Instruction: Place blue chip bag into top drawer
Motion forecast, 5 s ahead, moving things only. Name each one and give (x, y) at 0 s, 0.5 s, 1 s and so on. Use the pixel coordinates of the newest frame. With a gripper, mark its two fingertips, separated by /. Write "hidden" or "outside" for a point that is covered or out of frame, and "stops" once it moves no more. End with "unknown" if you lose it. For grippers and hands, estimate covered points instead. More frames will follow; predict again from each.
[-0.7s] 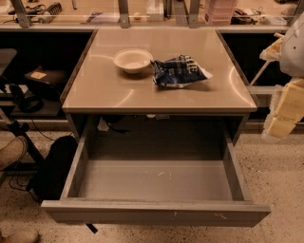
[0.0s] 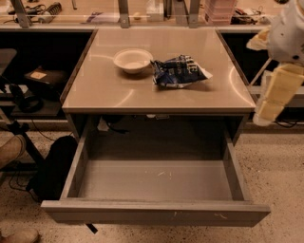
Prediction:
blue chip bag: (180, 72) (180, 72) (180, 72) (180, 72) (180, 72) (178, 74) (177, 73) (176, 72) (182, 65) (196, 53) (204, 47)
robot gripper with yellow fingers: (261, 122)/(248, 46) (223, 99)/(208, 43) (200, 89)/(190, 43) (189, 86)/(184, 44) (188, 86)/(184, 47) (184, 81)/(183, 57) (182, 77)/(182, 62) (182, 74)/(182, 64) (189, 67)/(190, 59) (205, 57)/(206, 49) (213, 52)/(215, 45)

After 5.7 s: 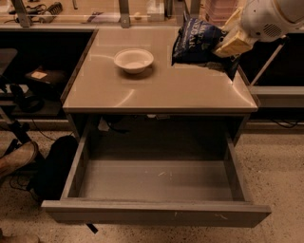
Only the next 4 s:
blue chip bag: (206, 47) (203, 71) (192, 102) (183, 129) (175, 147) (166, 162) (151, 161) (147, 158) (145, 157)
robot gripper with yellow fingers: (215, 53)/(217, 46) (213, 77)/(214, 69) (202, 108)/(203, 99) (192, 135)/(193, 126) (184, 153)/(184, 145) (173, 167)/(174, 159) (157, 165)/(158, 158) (154, 161)/(154, 155) (152, 160)/(152, 154)

